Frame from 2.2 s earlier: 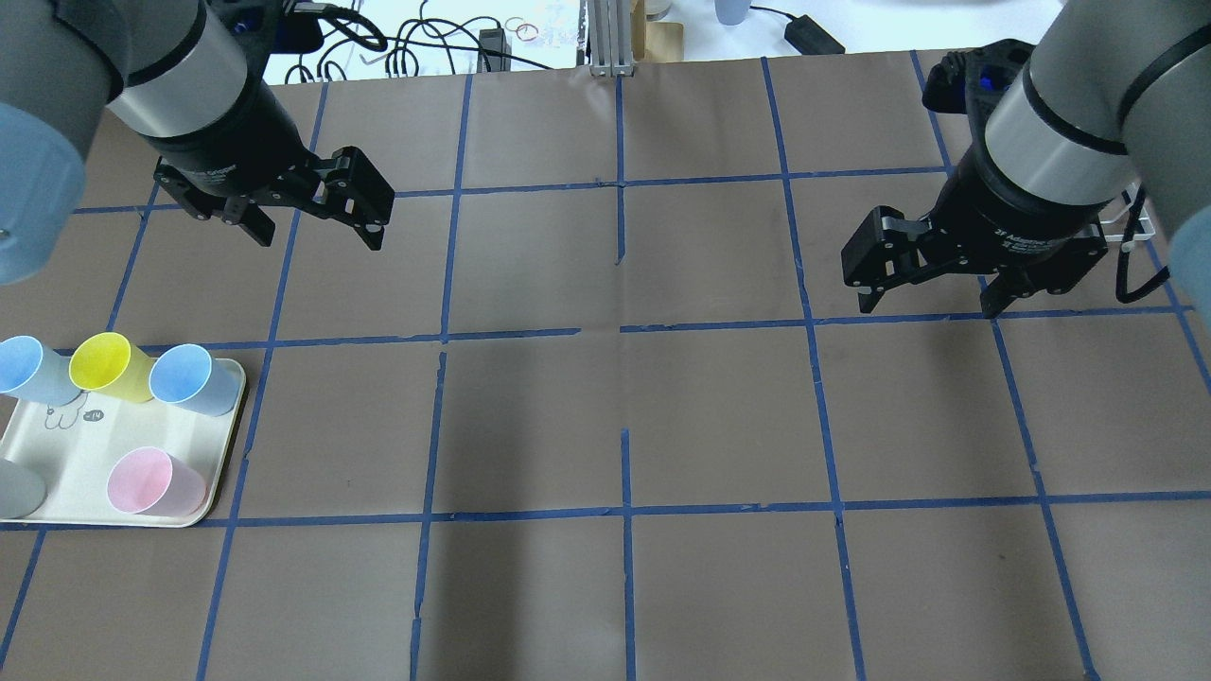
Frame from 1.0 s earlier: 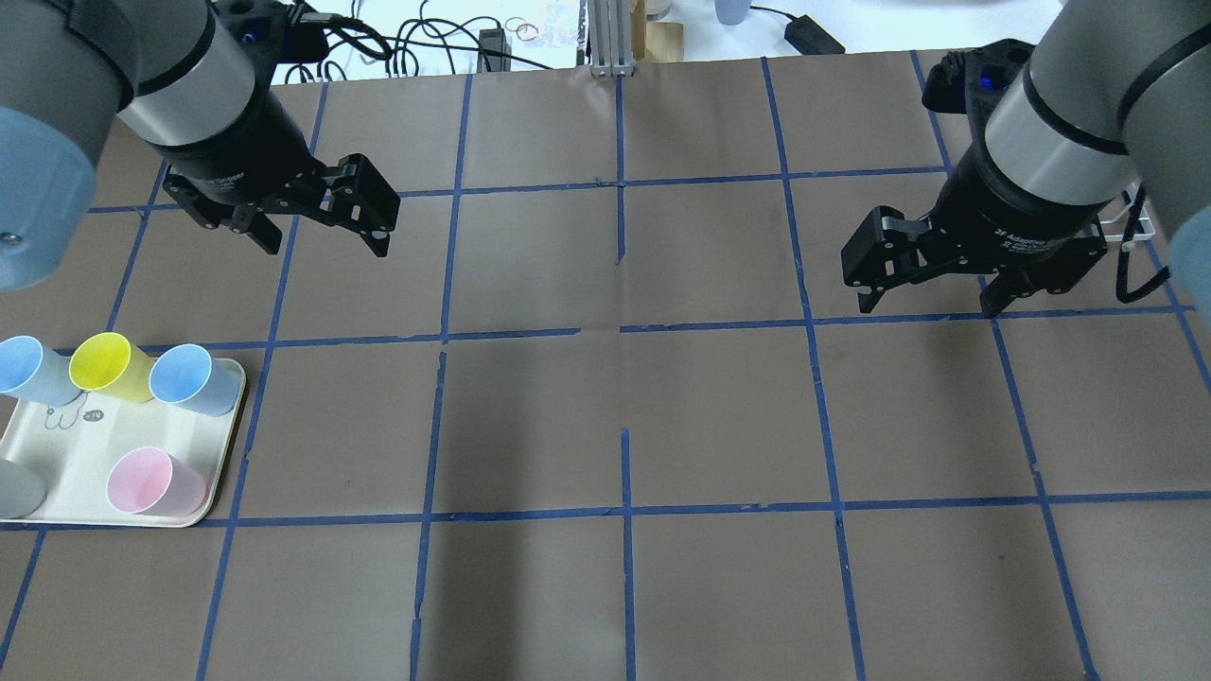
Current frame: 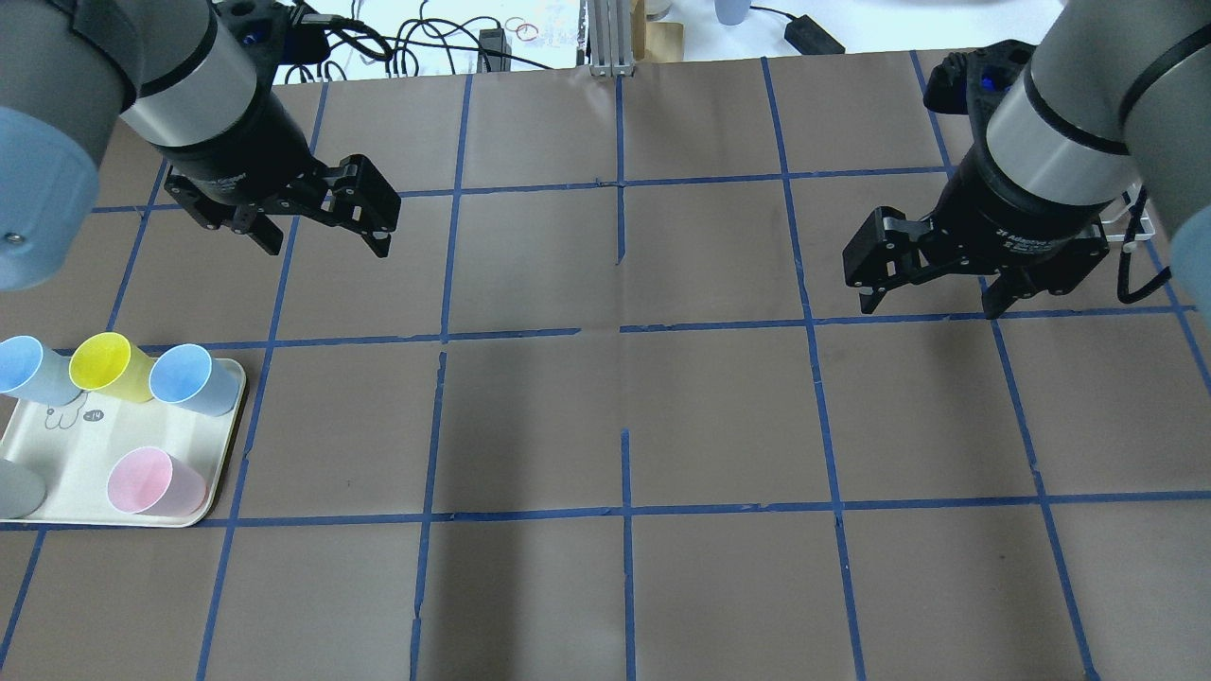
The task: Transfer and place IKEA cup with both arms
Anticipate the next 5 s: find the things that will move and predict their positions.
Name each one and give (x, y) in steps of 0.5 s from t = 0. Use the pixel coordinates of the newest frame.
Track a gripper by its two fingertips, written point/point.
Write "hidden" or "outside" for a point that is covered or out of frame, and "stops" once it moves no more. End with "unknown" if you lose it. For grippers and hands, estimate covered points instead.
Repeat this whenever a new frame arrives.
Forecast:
robot's right gripper: (870, 303)/(983, 308) (870, 302)/(982, 308) (885, 291)/(997, 299) (975, 258)/(1077, 261) (1050, 233)/(1138, 223) (1084, 219)/(1163, 202) (1086, 204)/(1161, 185) (1065, 200)/(1135, 181) (1049, 198)/(1117, 180) (1041, 198)/(1107, 181) (1041, 197)/(1102, 181)

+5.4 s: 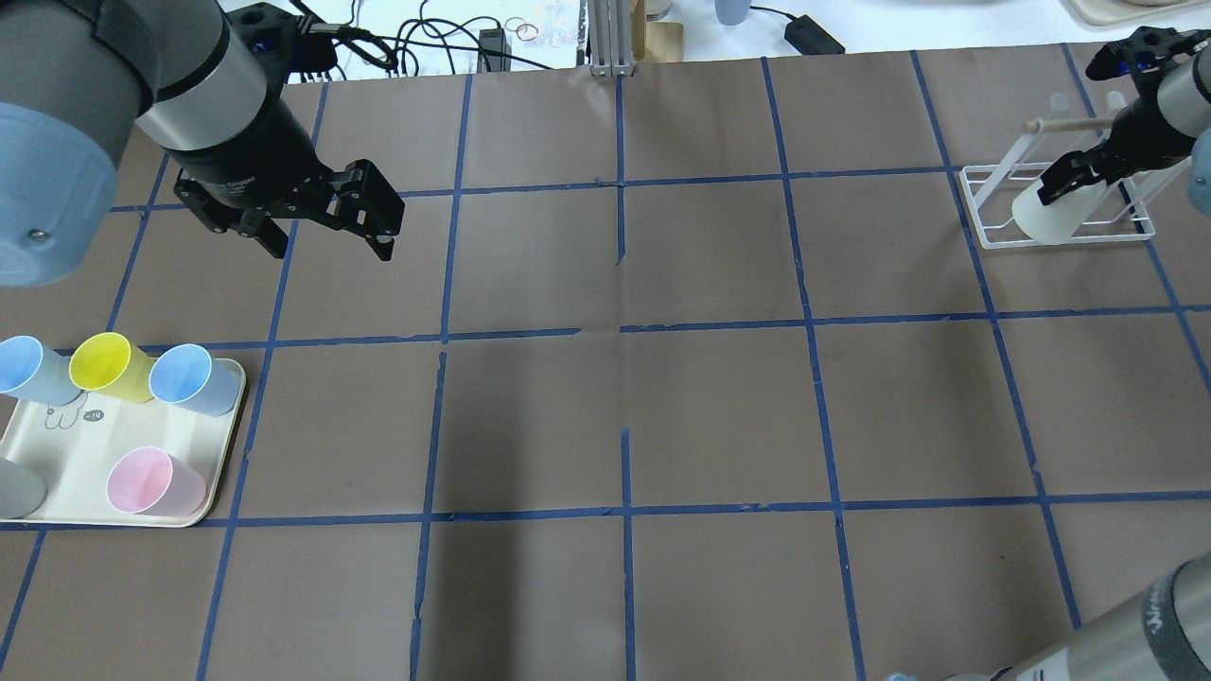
white cup: (1056, 202) (1070, 189) (1083, 176) (1097, 163) (962, 190) (813, 242) (677, 256) (591, 246) (562, 240) stops
robot's left gripper: (289, 251)/(386, 253) (289, 249)/(386, 250) (286, 240)/(383, 241) (280, 240)/(378, 240) (292, 247)/(385, 239) (272, 275)/(343, 246) (254, 303)/(292, 261) (313, 325)/(321, 265) (413, 333)/(419, 272) (480, 327)/(484, 265) (503, 310)/(504, 246)
robot's right gripper: (1049, 194)/(1096, 182) (1064, 180)/(1112, 167) (1095, 161)/(1148, 146) (1089, 145)/(1147, 128) (943, 164)/(1009, 159) (794, 220)/(861, 225) (644, 236)/(705, 261) (583, 203)/(625, 259) (573, 198)/(593, 266) stops

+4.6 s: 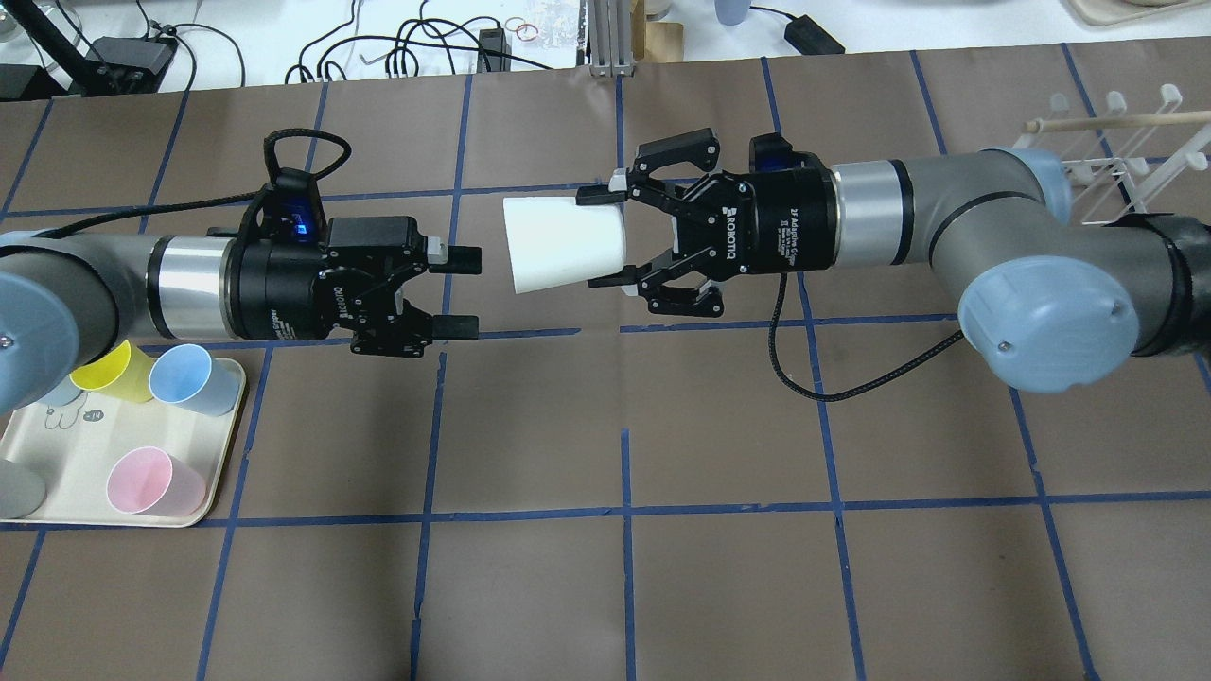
white cup: (564, 242) (564, 242) (562, 244) (560, 244) (561, 247) (562, 249) (561, 235) (552, 229) (534, 253) (452, 323) (293, 378)
robot's left gripper: (484, 325)/(487, 262) (505, 308)/(506, 244) (527, 298)/(527, 236) (542, 308)/(543, 251) (550, 278)/(549, 243) (549, 263)/(549, 247) (549, 260)/(549, 247) (548, 254)/(548, 251) (536, 277)/(537, 274) (439, 347)/(440, 345) (269, 389)/(272, 388)
robot's right gripper: (578, 201)/(588, 273) (578, 200)/(586, 273) (576, 202)/(585, 276) (576, 203)/(584, 277) (576, 206)/(585, 279) (576, 206)/(586, 279) (592, 169)/(603, 269) (692, 85)/(690, 198) (773, 120)/(790, 221) (842, 185)/(899, 270) (866, 266)/(962, 314)

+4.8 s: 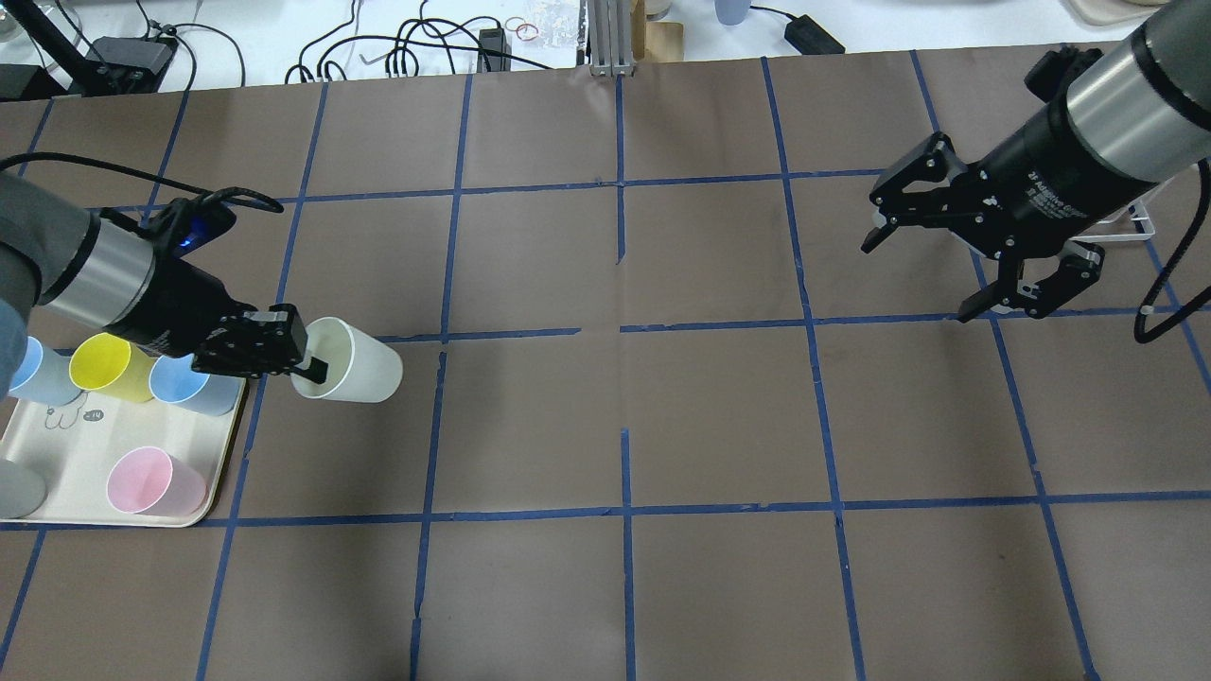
white cup: (348, 363) (188, 406) (66, 451) (40, 462) (38, 465) (44, 475) (49, 479) (55, 482) stops
robot's left gripper: (328, 376)/(330, 375) (158, 414)/(161, 413) (17, 459)/(20, 459) outside (5, 459)/(7, 460) (19, 473)/(21, 473) (27, 476)/(29, 477) (37, 480)/(39, 481) (38, 479)/(40, 480) (34, 487)/(40, 489) (9, 478)/(49, 489)
robot's right gripper: (870, 244)/(955, 308) (851, 290)/(957, 315) (834, 317)/(942, 330) (858, 307)/(965, 315) (878, 304)/(987, 312) (878, 303)/(988, 312) (880, 304)/(991, 312) (880, 302)/(990, 311) (877, 317)/(986, 325) stops

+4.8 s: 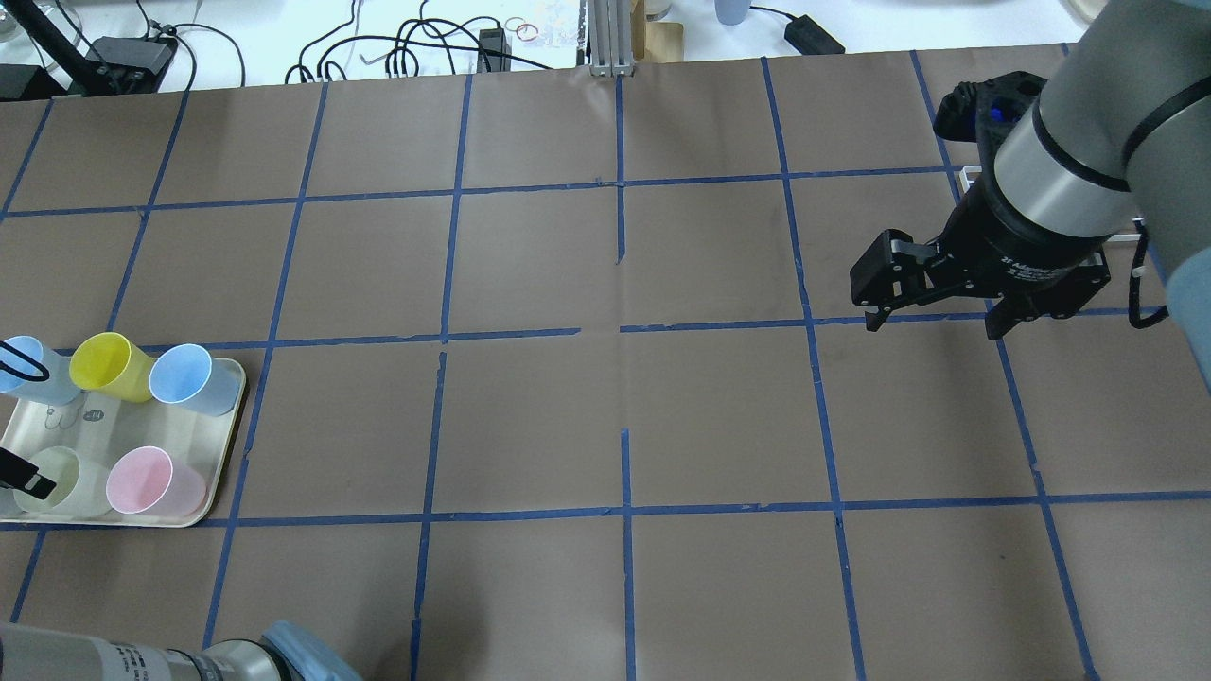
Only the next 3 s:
robot's left gripper: (15, 483)/(45, 492) (1, 453)/(46, 467) (26, 377)/(92, 392) (164, 325)/(253, 335) (214, 275)/(319, 270) (224, 269)/(330, 262) (240, 283)/(344, 276)

